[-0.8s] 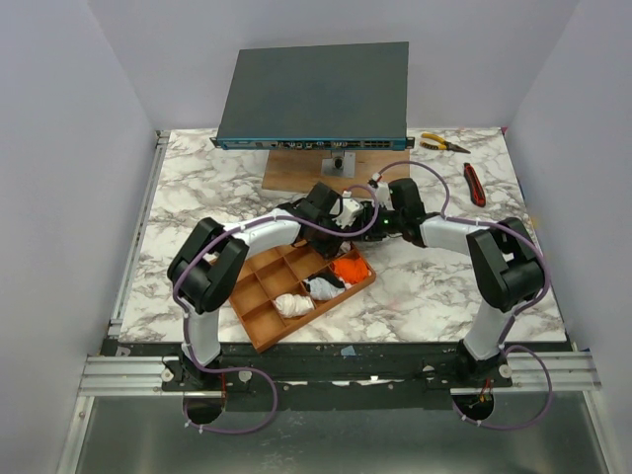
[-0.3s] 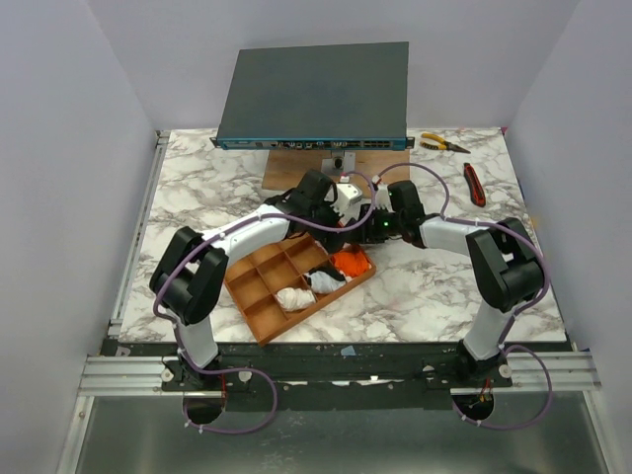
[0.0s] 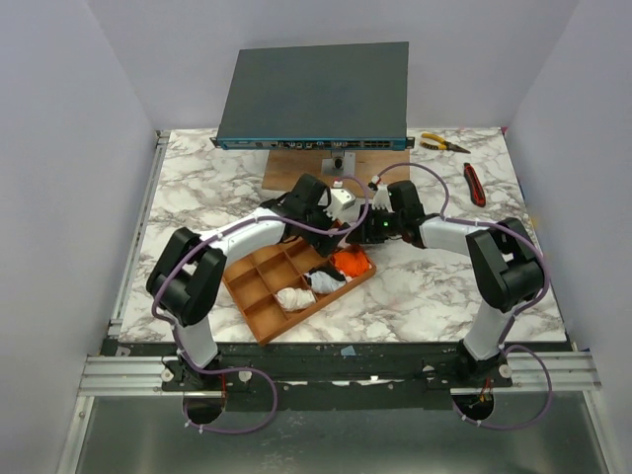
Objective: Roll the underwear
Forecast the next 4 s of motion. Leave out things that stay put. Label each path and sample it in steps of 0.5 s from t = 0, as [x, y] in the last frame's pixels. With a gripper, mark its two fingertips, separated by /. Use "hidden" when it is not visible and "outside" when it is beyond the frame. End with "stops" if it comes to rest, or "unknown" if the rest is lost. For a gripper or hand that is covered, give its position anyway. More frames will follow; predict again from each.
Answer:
robot's left gripper: [313, 226]/[334, 249] [313, 222]/[333, 247] [306, 220]/[326, 244] [306, 219]/[327, 243] [306, 221]/[328, 242] [304, 219]/[328, 238] [306, 220]/[330, 238] [298, 208]/[324, 228] [242, 185]/[275, 202]
robot's right gripper: [348, 240]/[354, 239] [346, 234]/[356, 233] [341, 232]/[351, 232] [343, 241]/[354, 239] [341, 238]/[353, 235] [341, 232]/[354, 229] [348, 233]/[362, 229] [362, 233]/[383, 219] [408, 204]/[440, 193]

